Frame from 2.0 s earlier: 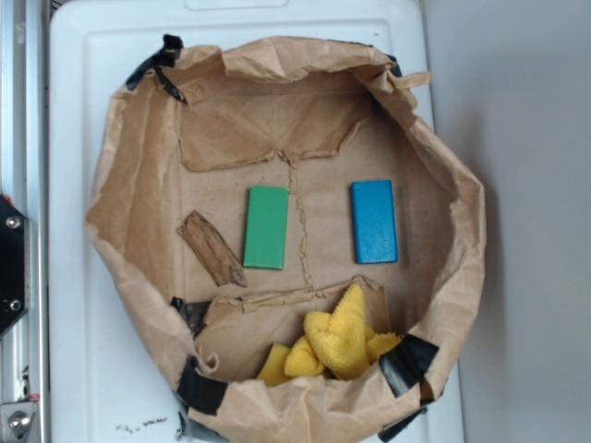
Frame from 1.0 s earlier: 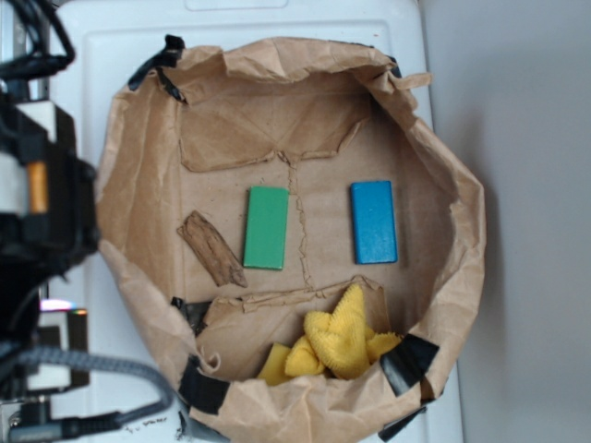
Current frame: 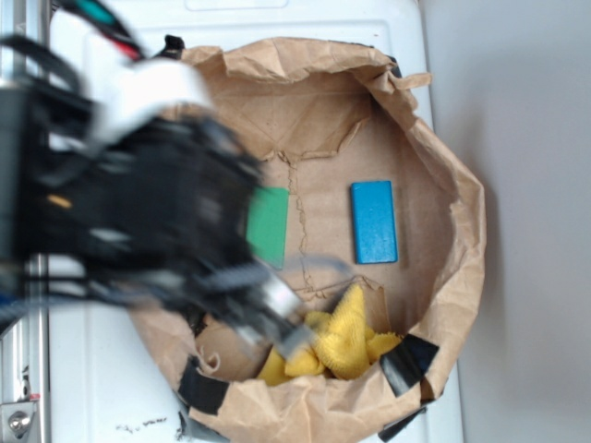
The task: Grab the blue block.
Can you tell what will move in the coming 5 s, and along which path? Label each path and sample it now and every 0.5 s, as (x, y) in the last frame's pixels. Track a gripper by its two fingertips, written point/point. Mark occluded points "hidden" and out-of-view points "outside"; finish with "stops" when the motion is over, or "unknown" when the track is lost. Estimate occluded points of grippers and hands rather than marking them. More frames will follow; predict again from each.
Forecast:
black robot gripper: (211, 192)/(266, 284) (193, 177)/(254, 260) (319, 194)/(380, 269) (390, 207)/(446, 273) (335, 197)/(408, 261) (337, 200)/(404, 263) (338, 203)/(399, 264) (333, 205)/(388, 265) (297, 203)/(351, 260) (336, 202)/(391, 265) (406, 205)/(449, 262)

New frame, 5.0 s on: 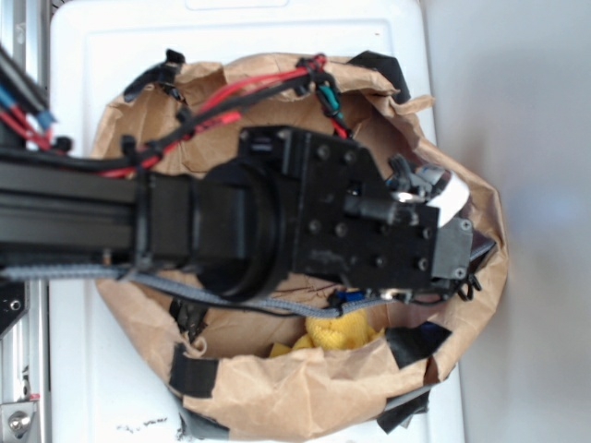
black robot gripper: (406, 205)/(449, 262) (396, 209)/(439, 266) (325, 222)/(373, 277) (317, 210)/(372, 272) (374, 209)/(425, 265) (363, 218)/(411, 256) (338, 198)/(399, 245) (336, 200)/(392, 246) (316, 203)/(369, 250) (271, 208)/(322, 257) (227, 212)/(275, 265)

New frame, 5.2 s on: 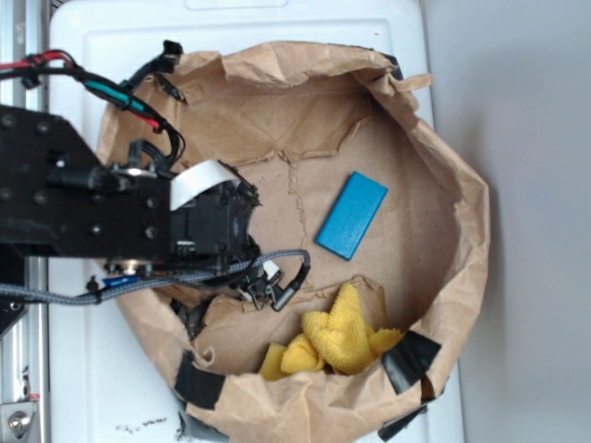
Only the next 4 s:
blue block: (352, 215) (352, 215) (352, 215) hidden hidden hidden (342, 214) (329, 218) hidden
black robot gripper: (209, 214)/(257, 268) (251, 208)/(303, 264) (294, 201)/(349, 260) (331, 202)/(382, 260) (368, 203)/(416, 260) (322, 201)/(376, 251) (298, 204)/(355, 249) (284, 211)/(336, 253) (284, 218)/(323, 255)

